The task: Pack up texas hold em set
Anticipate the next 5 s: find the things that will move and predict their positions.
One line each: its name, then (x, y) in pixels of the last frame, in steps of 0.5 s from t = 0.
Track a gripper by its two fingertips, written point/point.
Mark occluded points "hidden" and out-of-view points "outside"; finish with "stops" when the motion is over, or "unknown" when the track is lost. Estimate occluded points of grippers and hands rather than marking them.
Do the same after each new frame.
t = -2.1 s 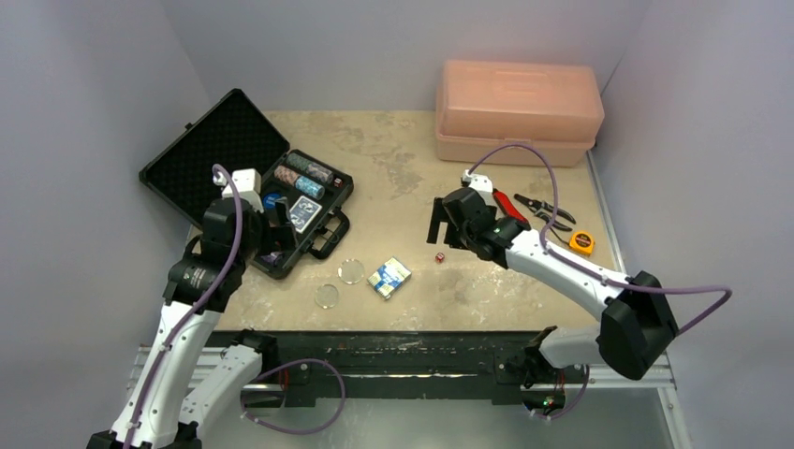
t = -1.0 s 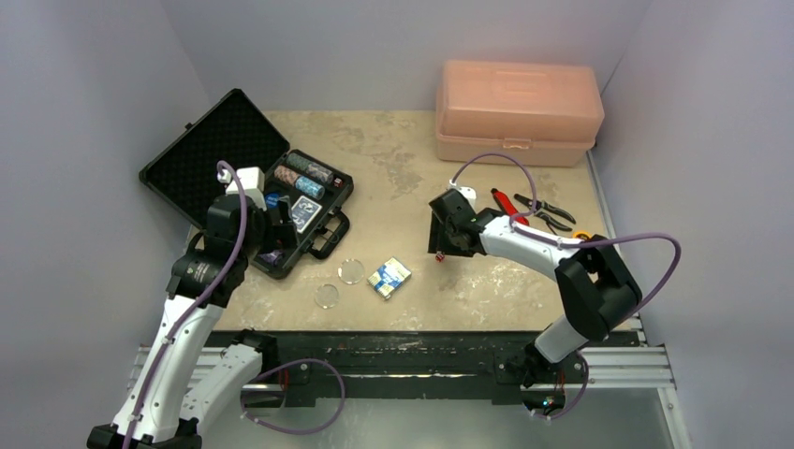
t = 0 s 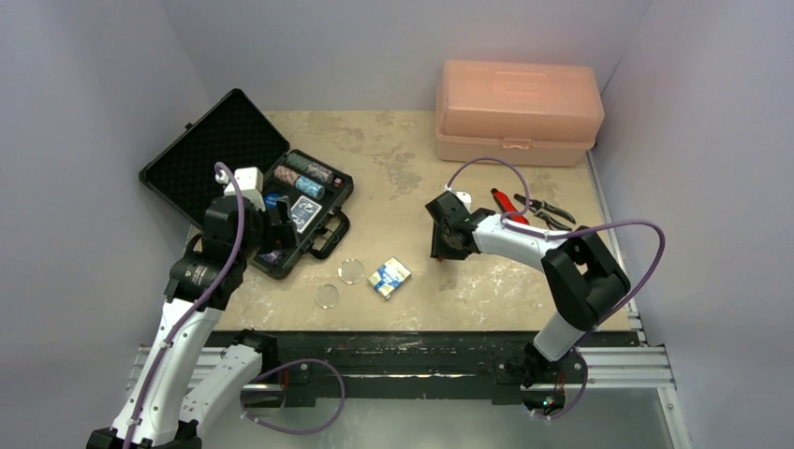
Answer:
small red die: (439, 257) (439, 257) (439, 256) hidden hidden (373, 193) (357, 190) (335, 185) (331, 190) stops
robot's right gripper: (436, 255)/(448, 256) (436, 254)/(444, 255) (436, 253)/(444, 254) (429, 241)/(437, 242) (408, 207)/(416, 208) (379, 196)/(386, 196) (348, 179)/(355, 180) (332, 181)/(338, 183) (325, 186)/(331, 187) (325, 192)/(331, 194) (323, 192)/(333, 194)

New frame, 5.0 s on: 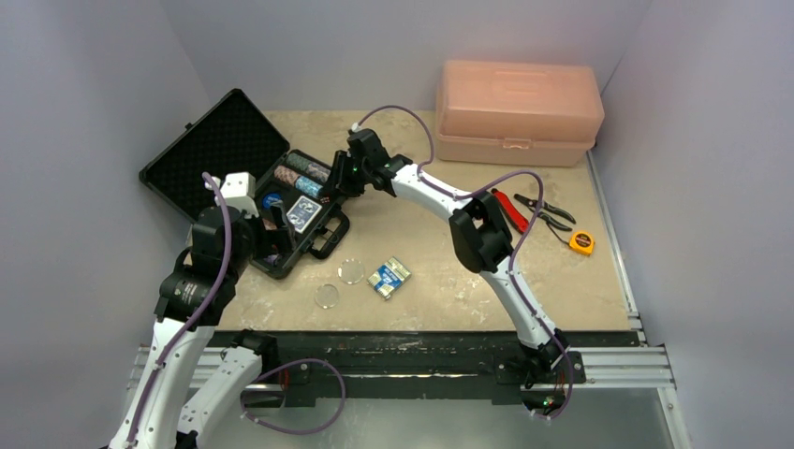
robot's left gripper: (250, 228)/(292, 225) (250, 228)/(292, 225) (251, 229)/(293, 225) (260, 229)/(301, 227) (297, 237)/(333, 242) (343, 236)/(374, 255) (365, 250)/(390, 275) (376, 264)/(399, 291) (378, 268)/(399, 292) stops
robot's right gripper: (323, 192)/(333, 194) (322, 191)/(334, 194) (322, 171)/(348, 174) (361, 161)/(393, 163) (416, 155)/(447, 163) (452, 155)/(486, 166) (465, 156)/(500, 168) (467, 160)/(503, 172) stops

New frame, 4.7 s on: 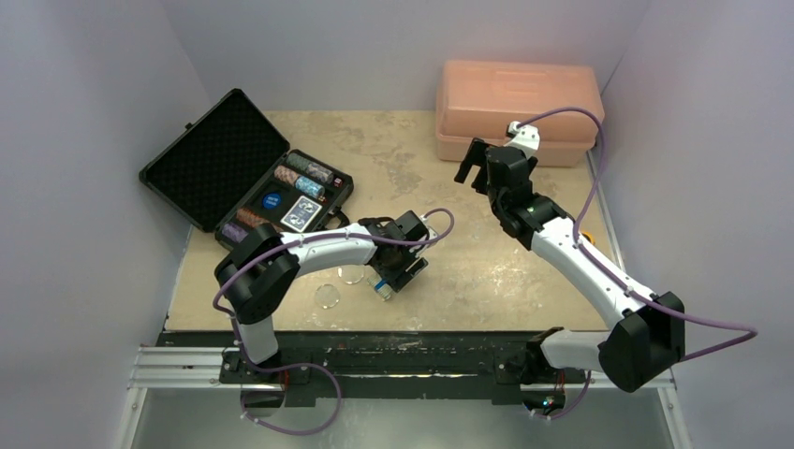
blue and cream card box: (391, 279) (391, 279) (386, 277) (376, 264) hidden hidden (288, 229) (281, 222) (277, 213) (271, 200) (266, 196)
robot's left gripper: (383, 269)/(399, 286) (383, 269)/(399, 286) (377, 267)/(393, 284) (363, 245)/(381, 263) (347, 222)/(365, 239) (293, 202)/(316, 214) (274, 211)/(297, 223) (267, 204)/(290, 216) (266, 200)/(287, 212) (259, 185)/(279, 198) (254, 184)/(273, 198)

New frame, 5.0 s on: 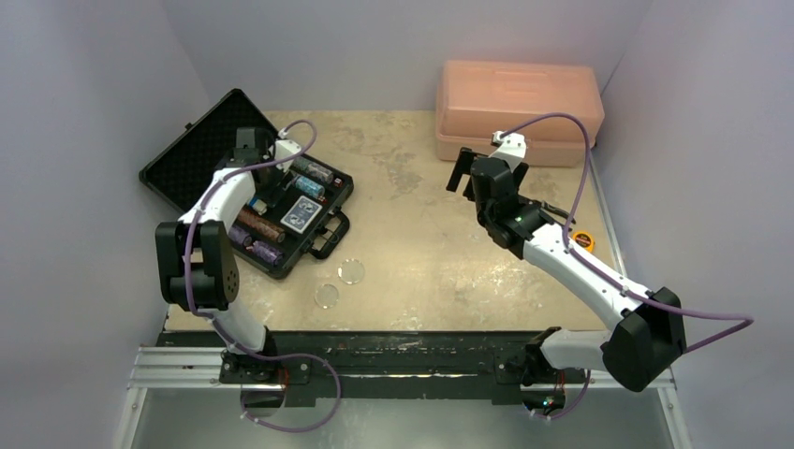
robot's left gripper: (252, 184)/(272, 198) (253, 186)/(272, 199) (254, 186)/(273, 199) (257, 184)/(276, 196) (258, 188)/(278, 201) (258, 188)/(278, 201) (252, 187)/(278, 203) (238, 184)/(274, 197) (217, 184)/(251, 172) (241, 201)/(260, 192) (243, 189)/(260, 182)

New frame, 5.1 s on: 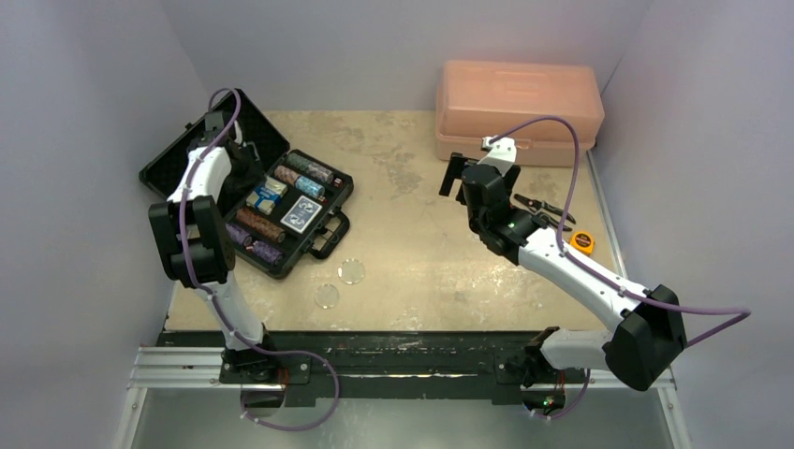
robot's left gripper: (245, 190)/(262, 184) (252, 192)/(269, 188) (256, 194)/(270, 190) (257, 194)/(270, 190) (258, 196)/(271, 191) (259, 197)/(275, 189) (253, 194)/(279, 185) (253, 197)/(278, 190) (254, 199)/(282, 193) (251, 194)/(284, 187) (255, 190)/(281, 183)

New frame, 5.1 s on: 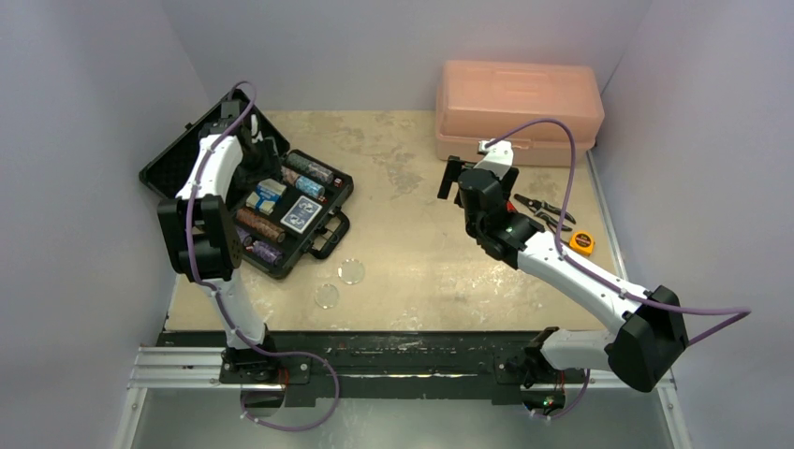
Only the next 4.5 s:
robot's left gripper: (258, 188)/(280, 182) (274, 192)/(286, 188) (284, 201)/(296, 196) (265, 186)/(283, 179) (251, 188)/(265, 182) (259, 191)/(272, 186) (260, 192)/(282, 186) (252, 191)/(285, 182) (261, 194)/(280, 189) (263, 197)/(277, 193)

